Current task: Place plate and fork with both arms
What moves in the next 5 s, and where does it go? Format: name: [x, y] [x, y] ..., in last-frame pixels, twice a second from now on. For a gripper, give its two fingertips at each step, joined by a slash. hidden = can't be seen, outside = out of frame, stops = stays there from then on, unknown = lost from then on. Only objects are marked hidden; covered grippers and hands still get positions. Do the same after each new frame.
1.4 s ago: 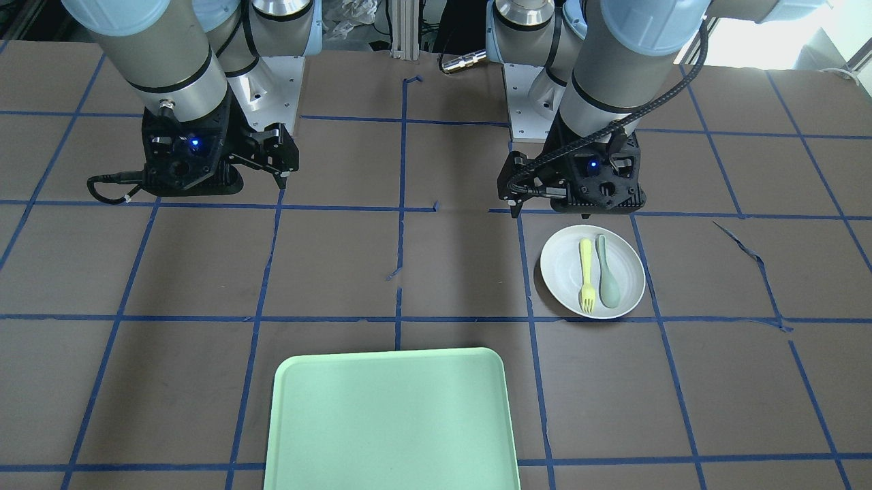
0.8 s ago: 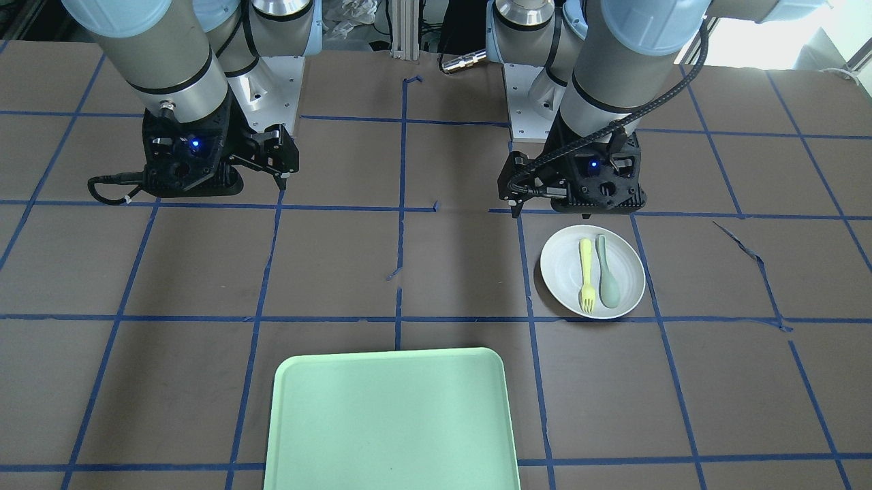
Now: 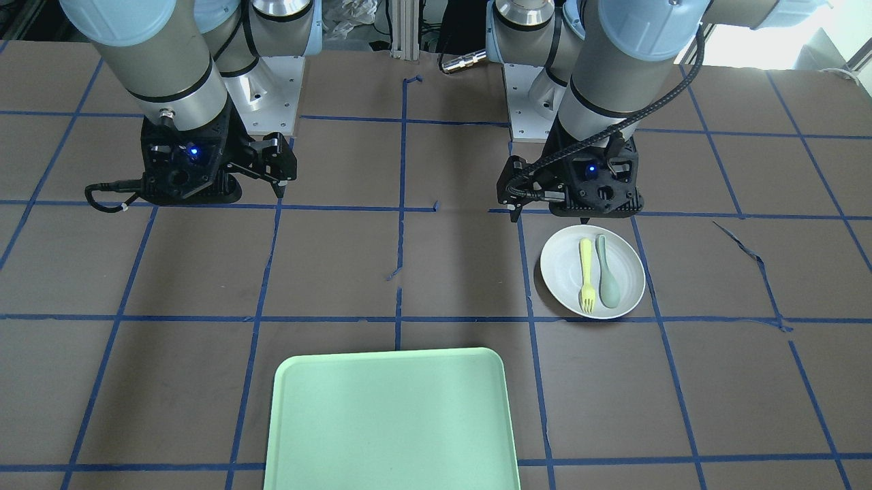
white round plate: [593, 272] [593, 272] [593, 272] [593, 272] [593, 272] [593, 272] [593, 272] [593, 272] [597, 276] [601, 283] [551, 328]
yellow plastic fork: [587, 275] [587, 275] [587, 275] [587, 275] [587, 275] [587, 275] [587, 275] [587, 275] [592, 278] [596, 285] [545, 331]
pale green spoon: [606, 272] [606, 272] [606, 272] [606, 272] [606, 272] [606, 272] [606, 272] [606, 272] [611, 276] [616, 283] [565, 326]
robot's left gripper: [579, 219]/[516, 219] [579, 219]/[516, 219] [578, 221]/[516, 220] [585, 220]/[522, 221] [634, 229]/[574, 234] [694, 241]/[647, 249] [680, 251]/[641, 258] [655, 260]/[622, 265] [642, 264]/[633, 266] [652, 274]/[649, 274] [653, 285]/[651, 286]

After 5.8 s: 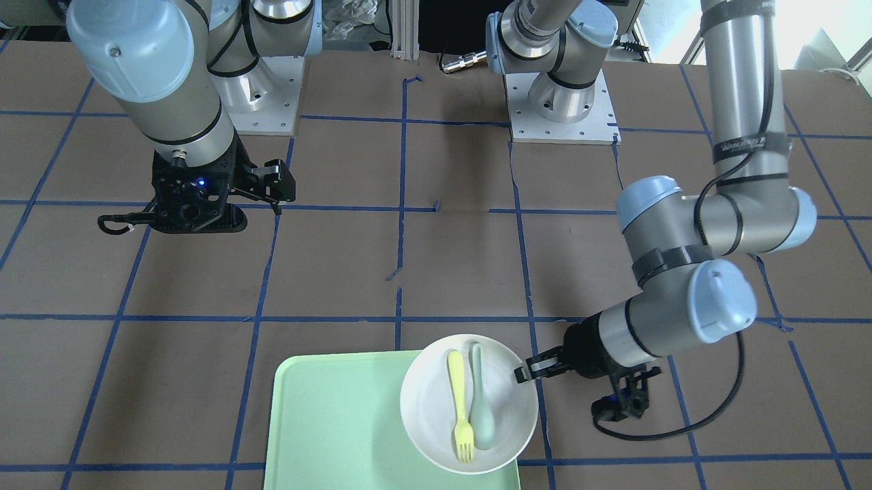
white round plate: [469, 404] [404, 421] [395, 426] [391, 426] [392, 426] [393, 426] [394, 426] stops
yellow plastic fork: [461, 406] [397, 423] [388, 429] [386, 429] [386, 429] [386, 429] [386, 429] [386, 429] [386, 429] [385, 432] [378, 437]
pale green spoon: [481, 399] [416, 416] [407, 422] [405, 422] [405, 422] [406, 423] [406, 423] [407, 423] stops
robot's left gripper: [522, 374]/[520, 375] [460, 400]/[457, 400] [449, 407]/[446, 407] [490, 412]/[456, 417] [622, 366]/[565, 361] [662, 336]/[605, 330] [657, 329]/[601, 322] stops
robot's right gripper: [277, 210]/[211, 211] [279, 213]/[213, 214] [280, 214]/[214, 215] [282, 256]/[215, 257] [317, 338]/[262, 340] [373, 390]/[333, 391] [391, 408]/[354, 410] [392, 414]/[359, 415] [394, 414]/[361, 415] [394, 414]/[365, 415] [382, 414]/[376, 414]

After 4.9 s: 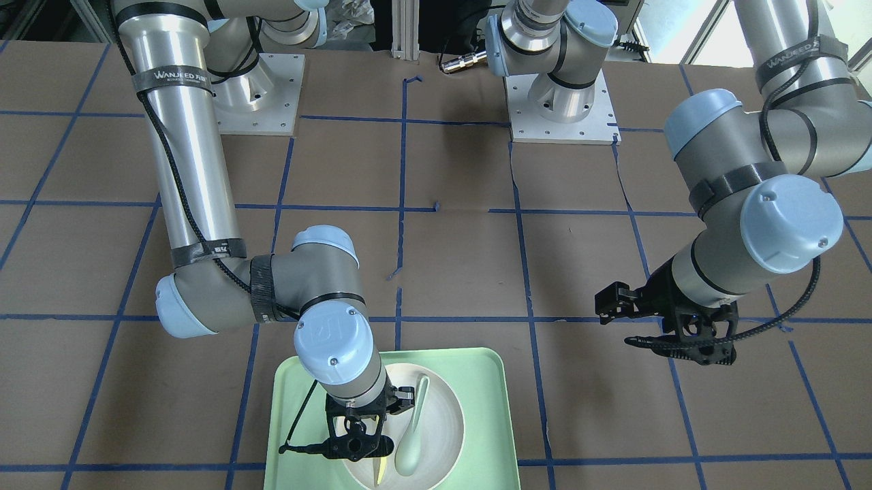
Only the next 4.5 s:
yellow plastic fork: [384, 436] [357, 443] [328, 447] [295, 445] [286, 443] stops
robot's left gripper: [661, 325]/[604, 318] [661, 326]/[605, 319] [663, 325]/[605, 318] [660, 324]/[603, 317] [659, 324]/[602, 317] [637, 308]/[576, 304] [608, 249]/[547, 251] [610, 211]/[548, 214] [591, 200]/[530, 206] [592, 213]/[531, 219]
robot's right gripper: [383, 414]/[376, 414] [379, 415]/[373, 415] [318, 428]/[312, 428] [298, 417]/[291, 417] [314, 414]/[268, 409] [304, 350]/[241, 345] [289, 238]/[220, 235] [294, 181]/[226, 180] [295, 186]/[227, 185] [290, 185]/[221, 185]

